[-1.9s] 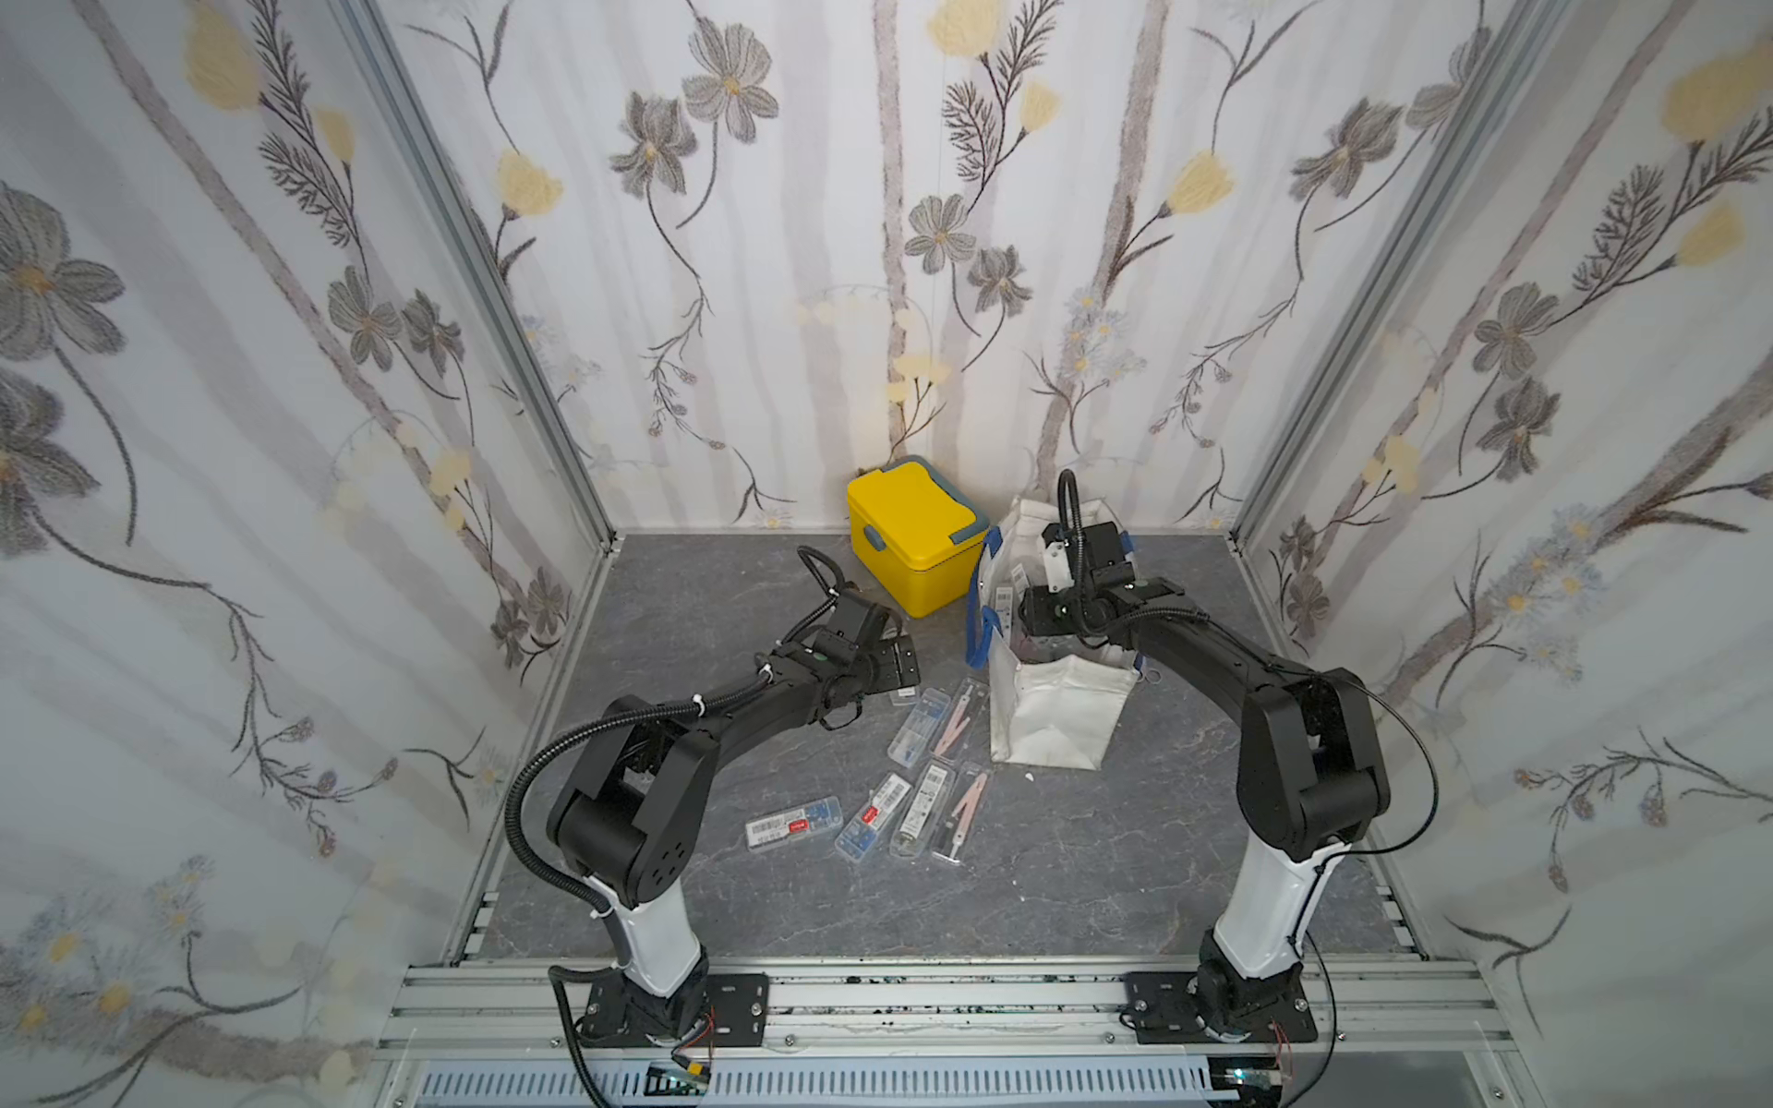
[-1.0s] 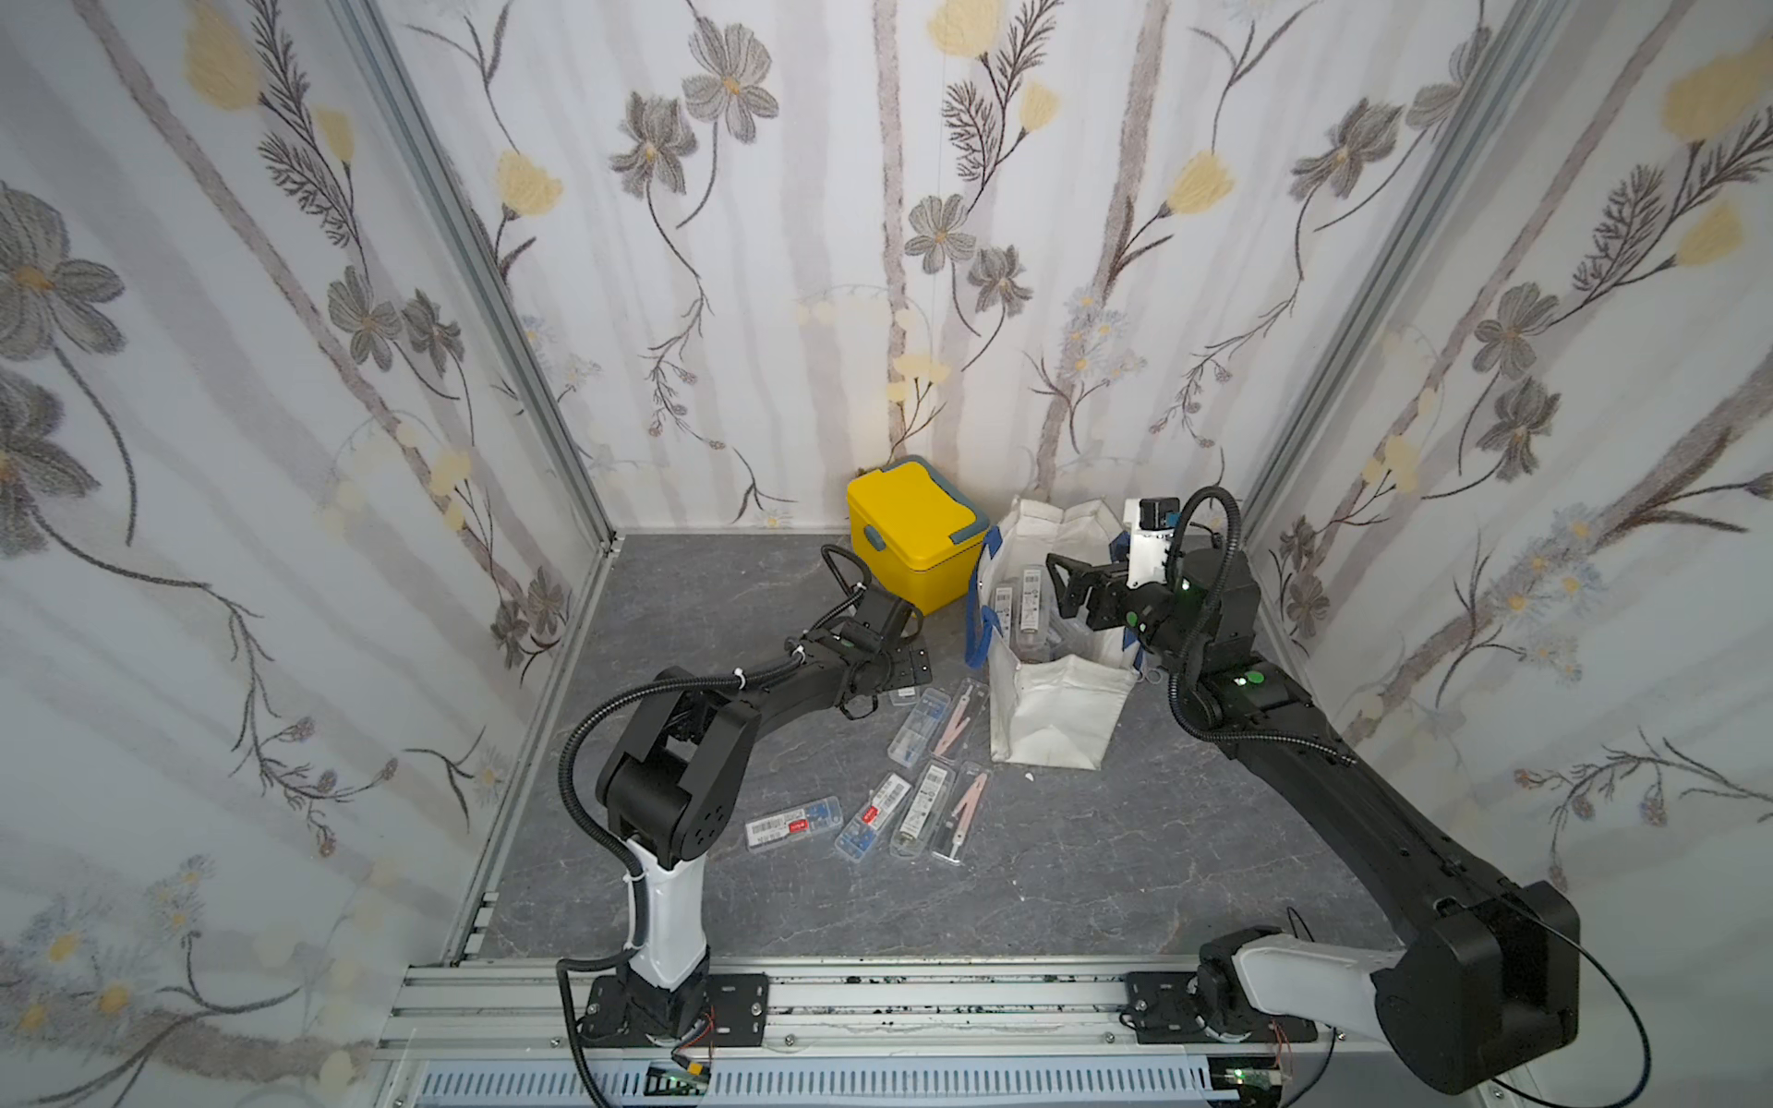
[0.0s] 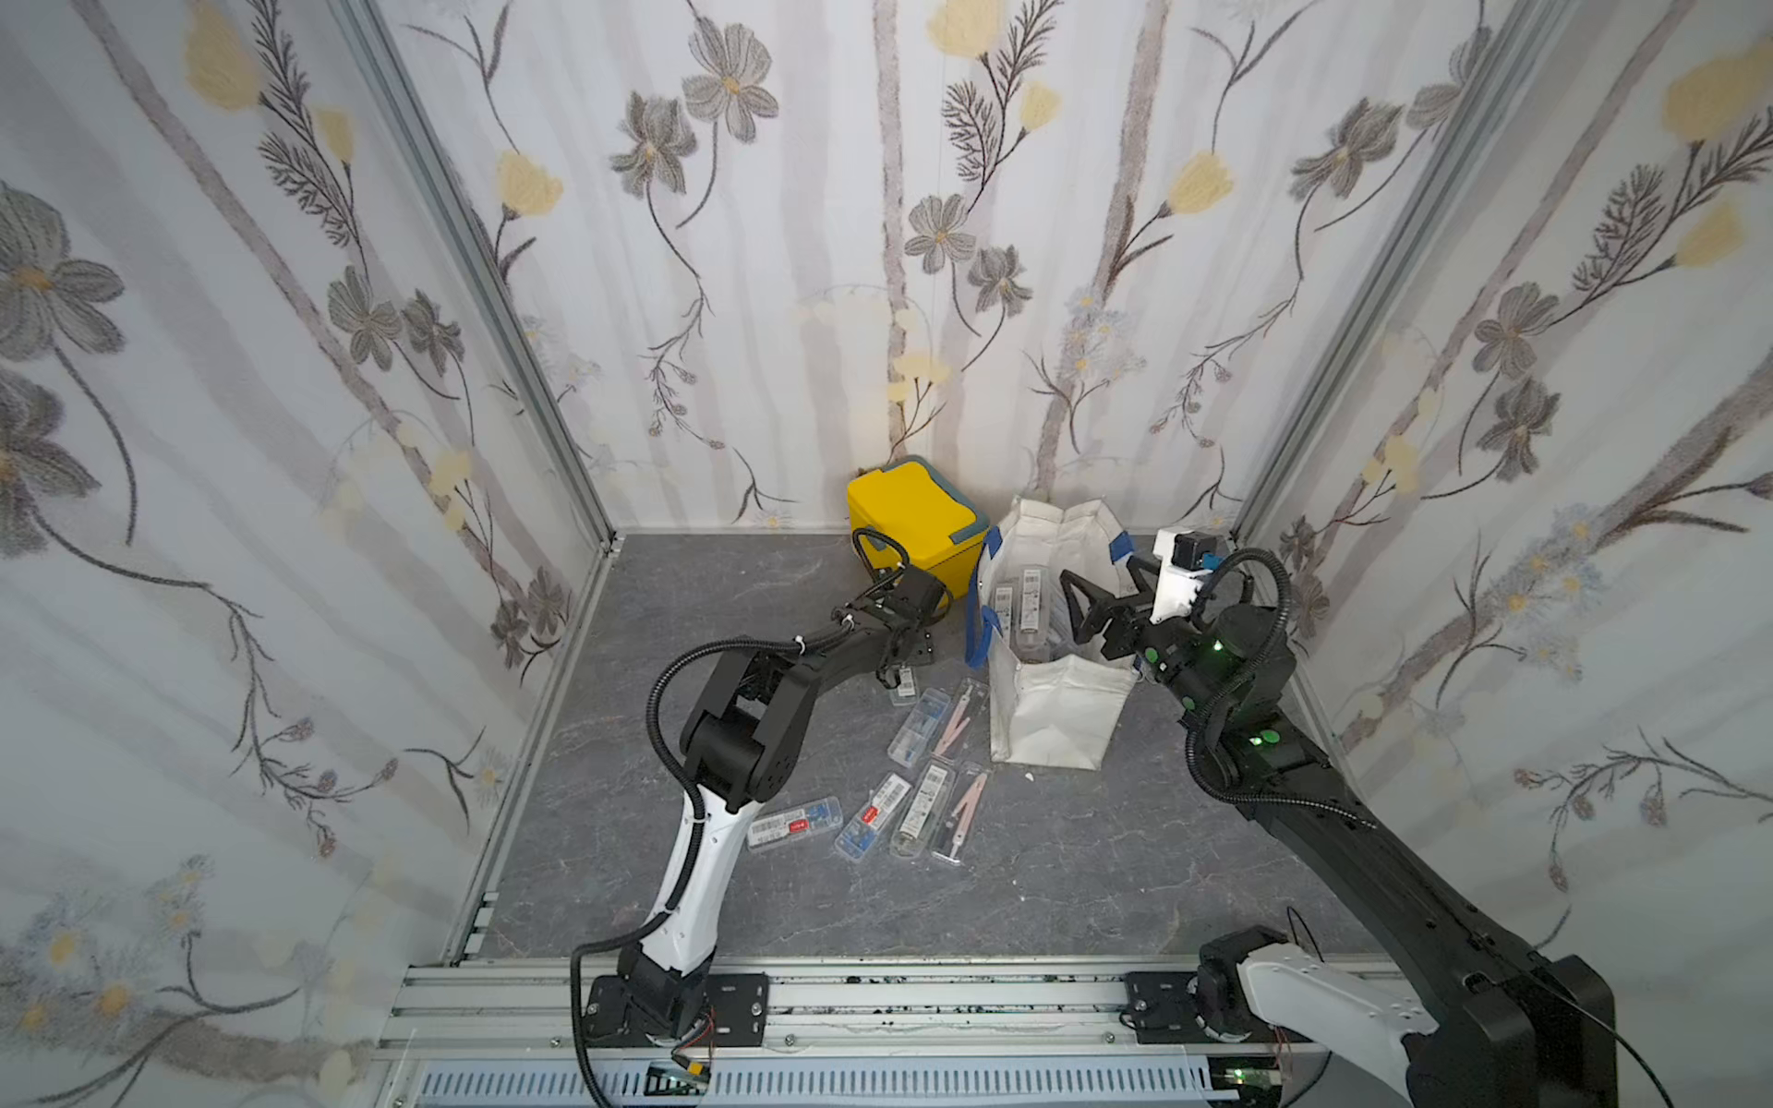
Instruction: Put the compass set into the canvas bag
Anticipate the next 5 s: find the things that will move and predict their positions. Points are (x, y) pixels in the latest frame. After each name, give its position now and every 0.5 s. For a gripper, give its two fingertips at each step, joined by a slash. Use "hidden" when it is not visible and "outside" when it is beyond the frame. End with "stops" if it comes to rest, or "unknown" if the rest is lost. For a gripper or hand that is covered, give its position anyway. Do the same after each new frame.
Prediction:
clear compass case with white label: (903, 670) (897, 665) (878, 681) (866, 676) (829, 650) (803, 632) (815, 626) (820, 623) (865, 598) (939, 557) (994, 545)
robot's left gripper: (872, 656)/(917, 649) (872, 656)/(902, 651) (857, 661)/(882, 656) (846, 654)/(872, 648) (802, 619)/(829, 610) (780, 606)/(808, 595) (796, 594)/(823, 584) (800, 597)/(826, 588) (775, 601)/(834, 578) (759, 602)/(816, 581) (785, 615)/(840, 594)
robot's right gripper: (1063, 575)/(1126, 562) (1059, 572)/(1121, 559) (1046, 572)/(1105, 557) (969, 602)/(1022, 575) (889, 619)/(936, 593) (836, 656)/(884, 619) (817, 650)/(847, 630) (820, 642)/(830, 637) (824, 634)/(831, 630) (887, 572)/(897, 568) (1022, 552)/(1033, 551)

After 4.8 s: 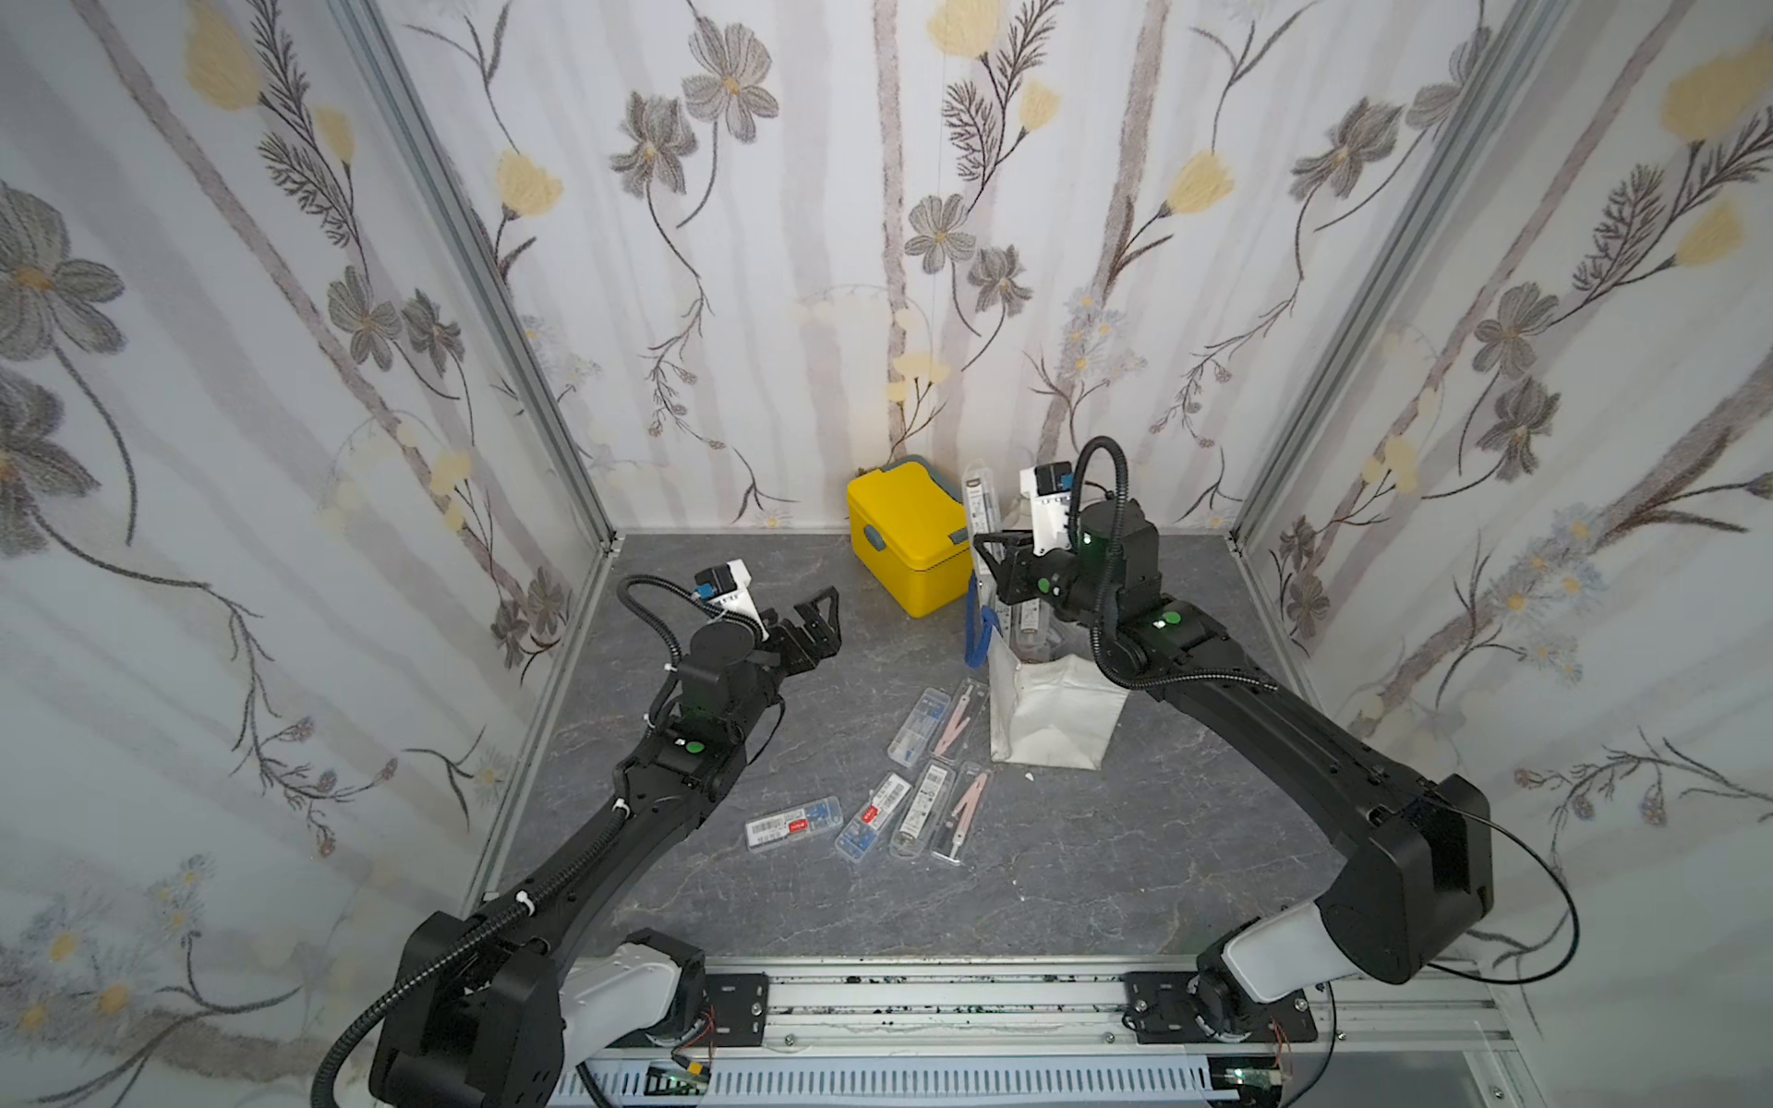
clear compass case with white label: (983, 532) (1009, 563) (1024, 595) stops
robot's left gripper: (776, 612)/(832, 592) (798, 628)/(851, 606) (820, 656)/(876, 634) (810, 675)/(870, 654) (778, 717)/(837, 684) (766, 780)/(816, 726) (766, 853)/(804, 787) (777, 840)/(811, 775) (782, 787)/(821, 740) (787, 770)/(833, 741) (784, 722)/(851, 715)
robot's right gripper: (976, 539)/(987, 537) (1031, 582)/(1043, 581) (1034, 600)/(1046, 599) (1032, 594)/(1061, 591) (1032, 572)/(1097, 563) (1049, 574)/(1116, 562) (1042, 579)/(1106, 566) stops

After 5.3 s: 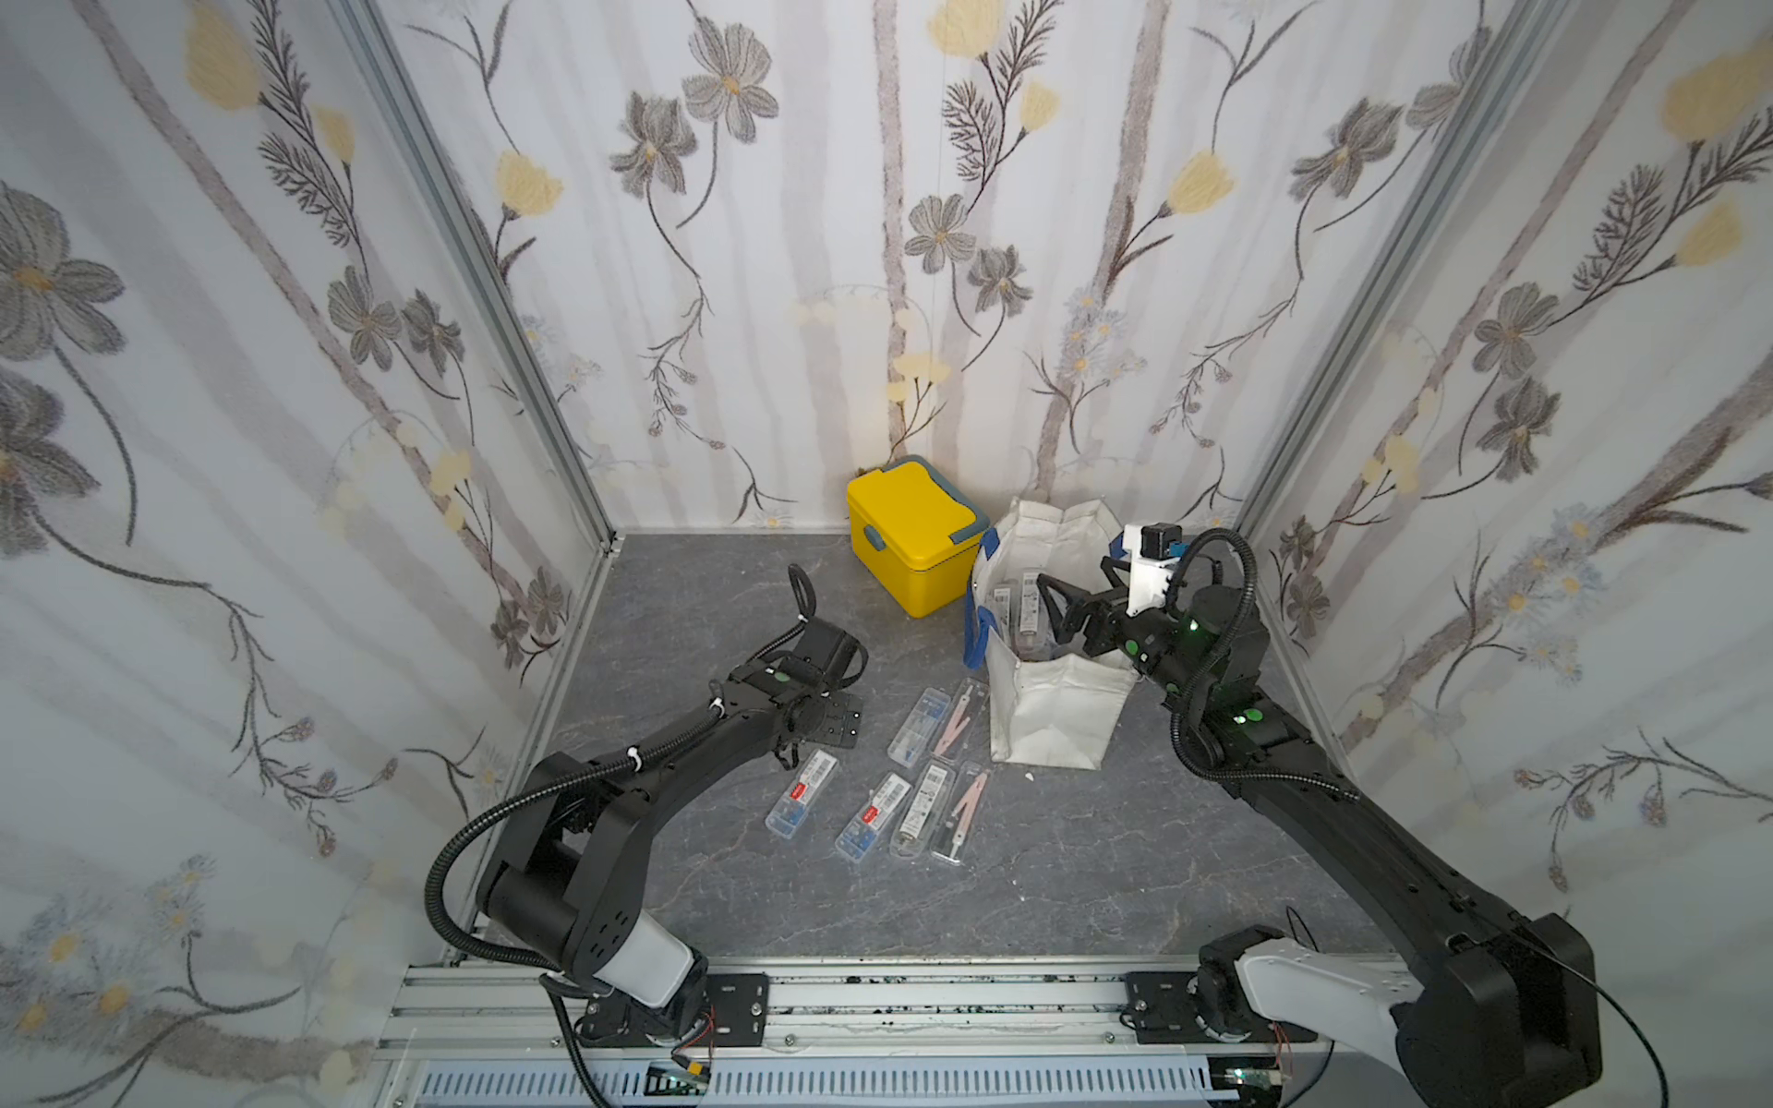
compass case with red and blue label: (801, 795) (801, 795) (801, 795) (801, 795) (808, 784) (827, 732) (851, 657) (866, 598) (865, 596) (872, 585) (897, 567)
robot's left gripper: (780, 713)/(845, 725) (794, 744)/(847, 772) (800, 762)/(844, 785) (806, 771)/(837, 785) (812, 770)/(835, 780) (828, 701)/(852, 707) (832, 614)/(857, 611) (851, 568)/(874, 563) (852, 568)/(874, 563) (843, 571)/(871, 564) (810, 565)/(868, 553)
robot's right gripper: (1039, 579)/(1100, 563) (1033, 572)/(1092, 555) (1025, 572)/(1083, 554) (1023, 569)/(1082, 551) (1022, 566)/(1081, 548) (996, 580)/(1054, 552) (933, 619)/(978, 585) (888, 623)/(917, 596) (866, 615)/(882, 600) (865, 612)/(872, 606) (894, 579)/(902, 574)

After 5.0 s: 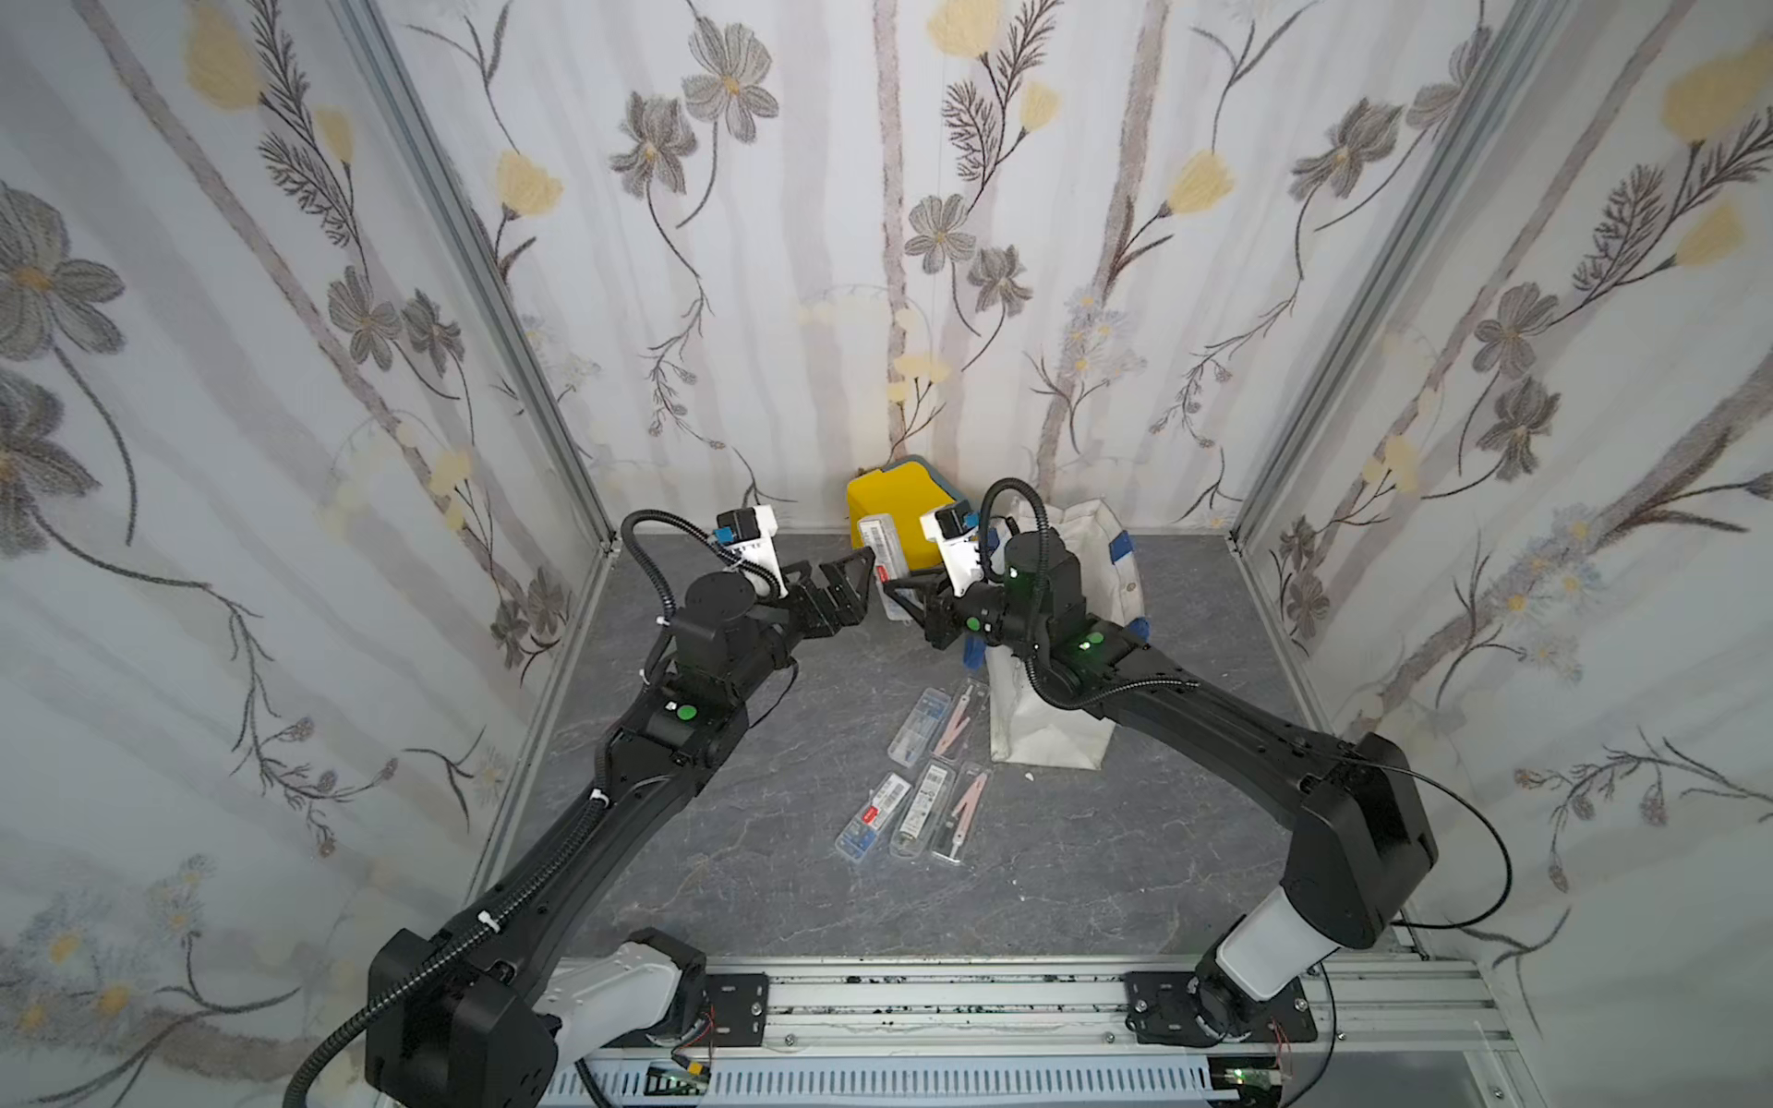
compass case with red and blue label: (889, 568) (1010, 548) (1038, 561) (1036, 610) (1039, 630) stops
robot's left gripper: (811, 564)/(869, 553) (816, 590)/(873, 576) (828, 642)/(886, 625) (854, 664)/(916, 655) (853, 677)/(917, 673) (862, 696)/(926, 696) (880, 715)/(941, 726) (875, 720)/(931, 732) (870, 734)/(919, 744) (855, 742)/(900, 747) (855, 738)/(899, 742)
robot's right gripper: (887, 585)/(895, 579) (1017, 543)/(1028, 540) (1027, 586)/(1037, 585) (1020, 594)/(1034, 593) (1018, 580)/(1058, 575) (1025, 563)/(1086, 550) (1018, 569)/(1071, 541) (1007, 574)/(1058, 545) (997, 568)/(1049, 540) (963, 574)/(1022, 544) (953, 578)/(1008, 545)

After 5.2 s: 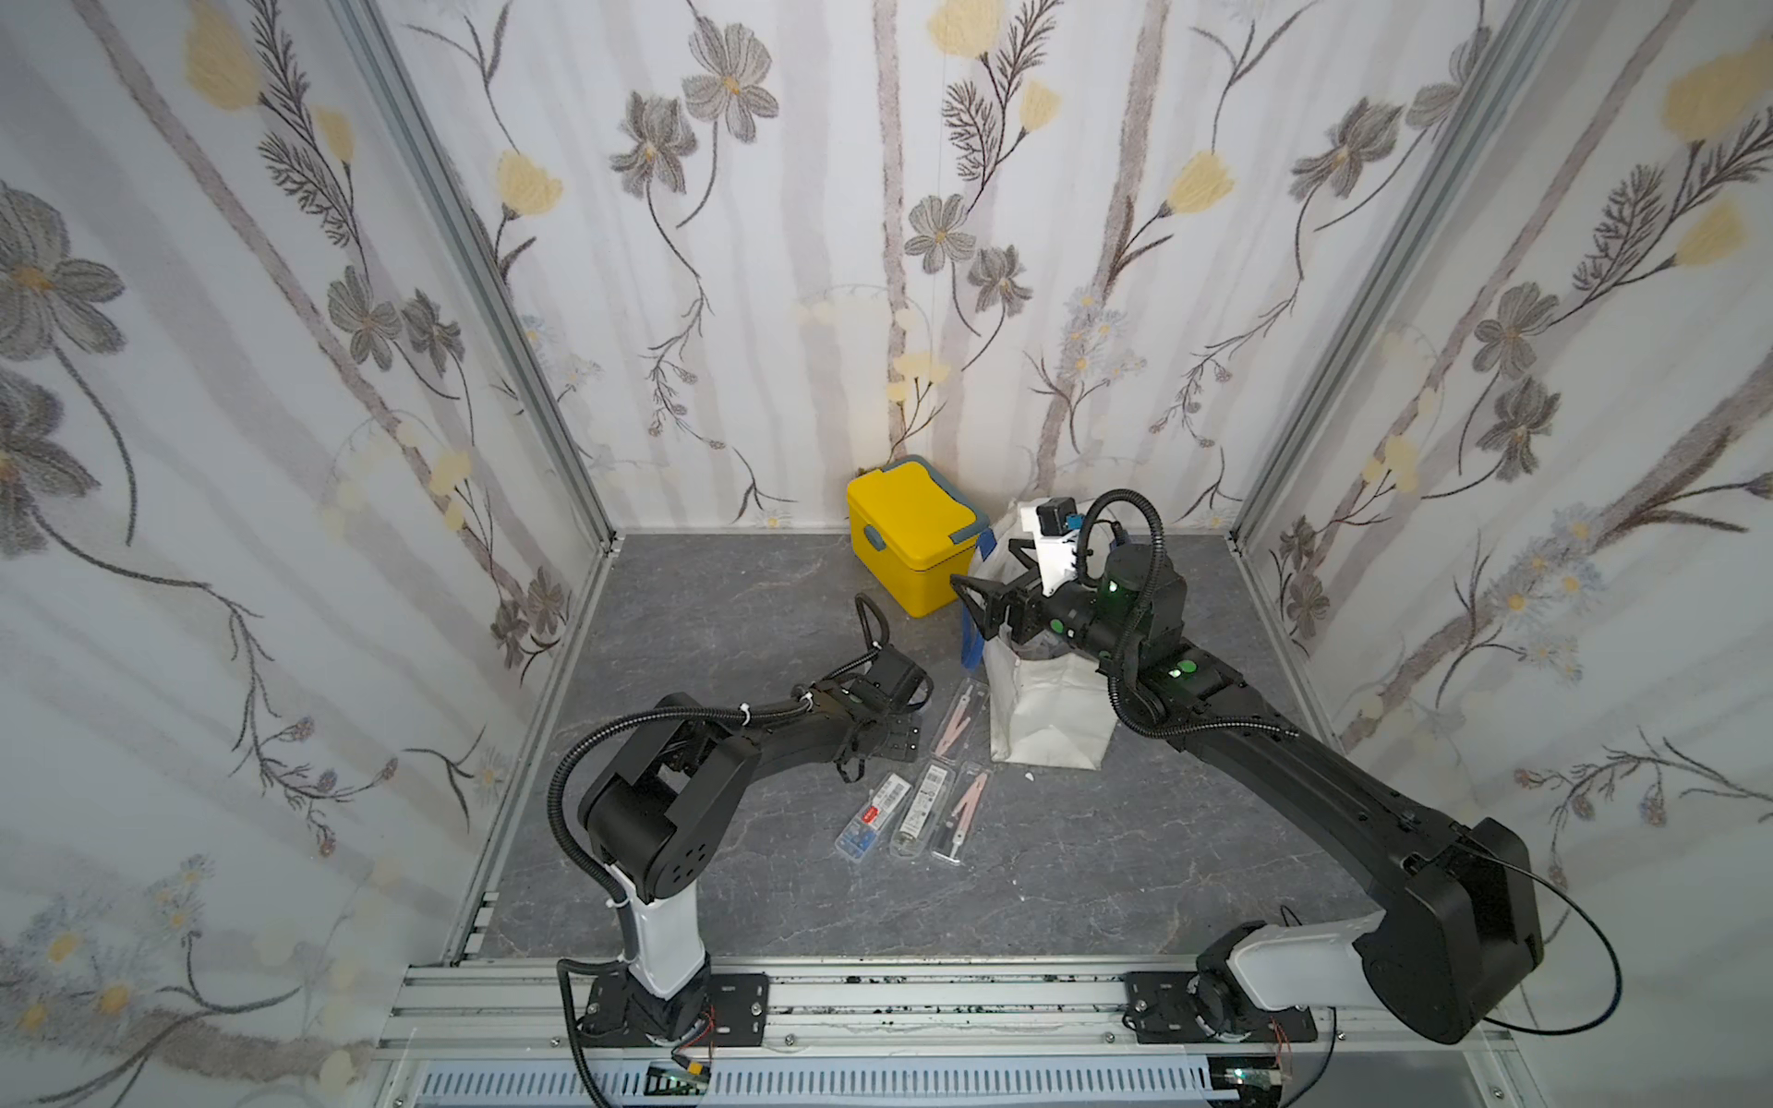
clear compass case with blue insert: hidden hidden hidden hidden (889, 653) (896, 623) (896, 618) (935, 593) (1020, 557) (1034, 595) (1039, 609)
robot's left gripper: (850, 729)/(906, 738) (871, 723)/(906, 735) (868, 730)/(894, 738) (870, 701)/(897, 708) (874, 664)/(901, 670) (881, 636)/(908, 641) (880, 634)/(907, 639) (856, 620)/(924, 634) (855, 647)/(922, 665) (859, 670)/(924, 685) (847, 686)/(913, 697)
robot's right gripper: (952, 579)/(1007, 546) (952, 579)/(1007, 546) (949, 576)/(1004, 547) (944, 569)/(996, 546) (928, 571)/(970, 556) (899, 594)/(927, 584) (887, 600)/(895, 597) (903, 577)/(910, 575) (1028, 521)/(1037, 520) (1026, 589)/(1036, 590) (1019, 593)/(1045, 593)

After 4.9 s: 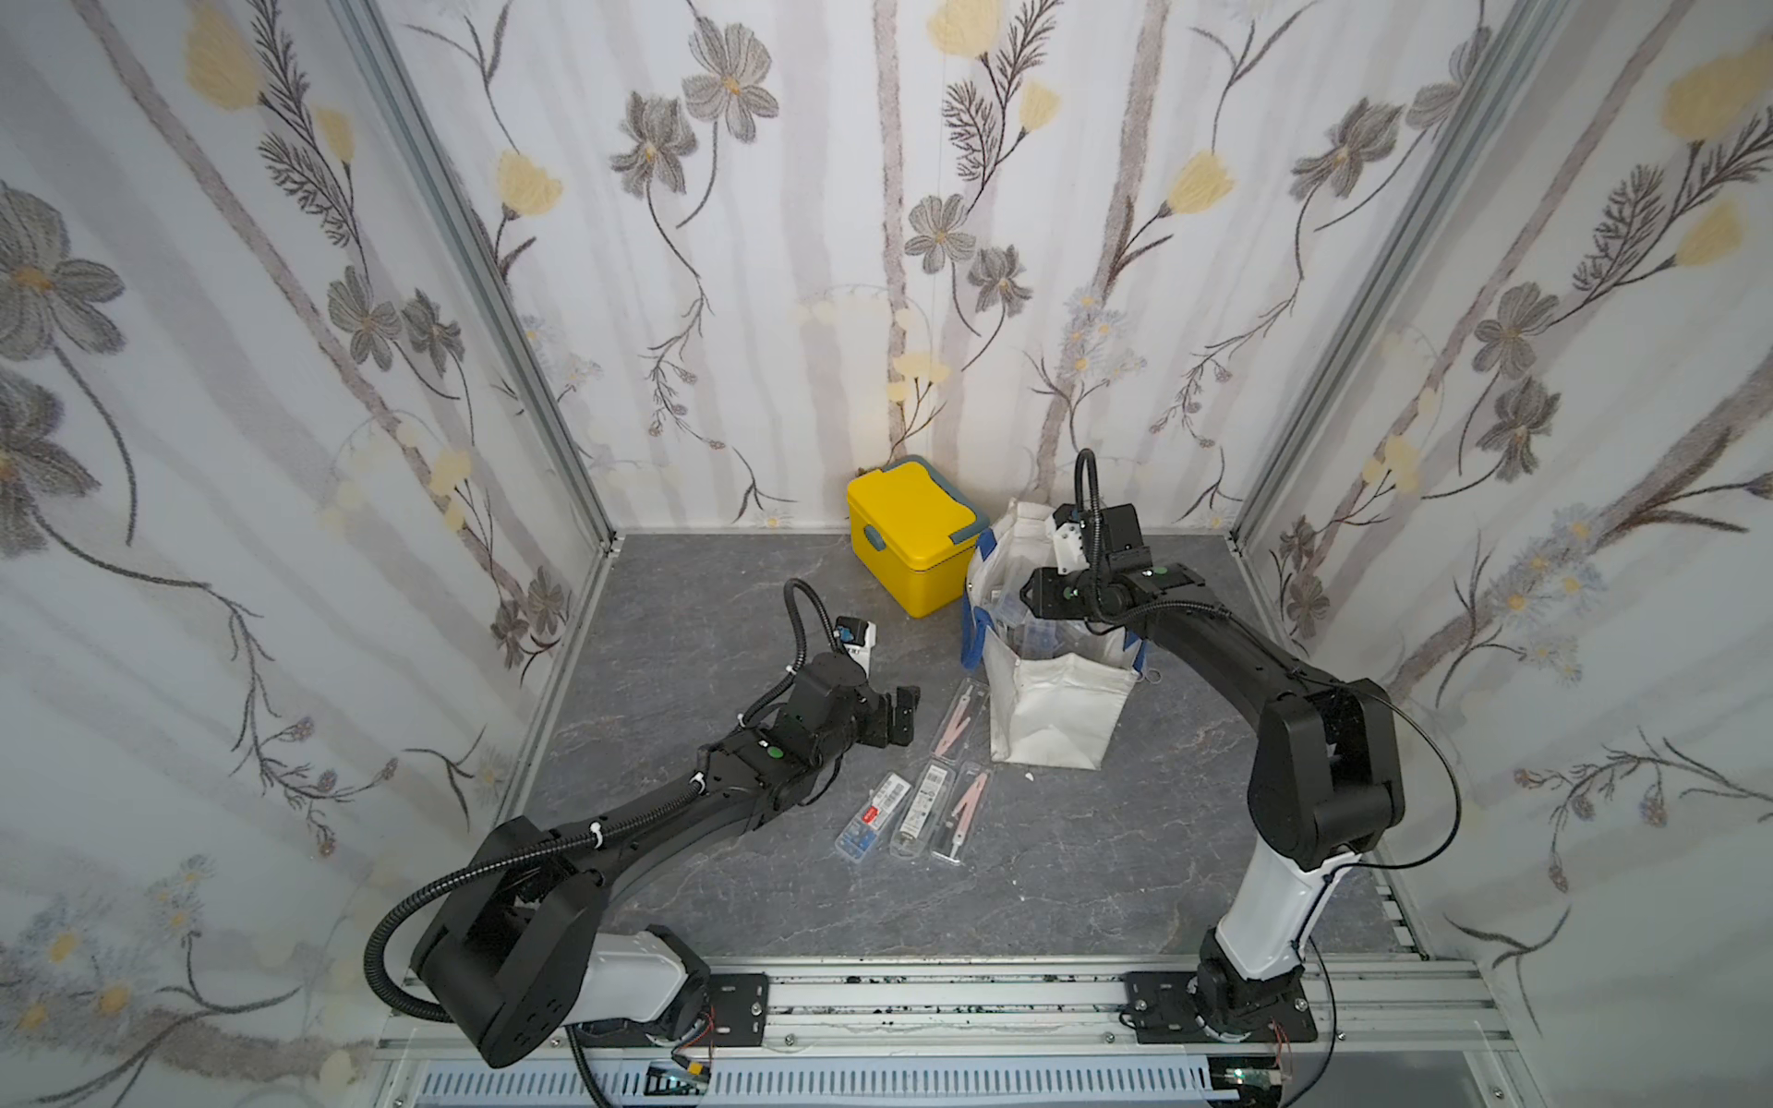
compass case with red and blue label: (873, 817) (873, 817) (873, 817) (873, 817) (873, 817) (873, 817) (870, 816) (873, 790) (891, 716) (909, 647) (917, 615)
robot's left gripper: (851, 682)/(916, 693) (827, 712)/(895, 723) (829, 747)/(894, 775) (836, 781)/(889, 824) (841, 804)/(886, 843) (850, 822)/(879, 848) (856, 832)/(875, 849) (845, 799)/(865, 814) (859, 715)/(882, 726) (901, 646)/(925, 656) (908, 627)/(932, 636)
robot's right gripper: (1022, 594)/(1043, 594) (1007, 572)/(1066, 570) (1044, 549)/(1104, 547) (1052, 547)/(1113, 542) (1048, 549)/(1108, 543) (1050, 545)/(1109, 540) (1051, 541)/(1110, 536) (1051, 539)/(1109, 533) (1026, 538)/(1079, 528) (960, 564)/(997, 548) (907, 595)/(936, 578)

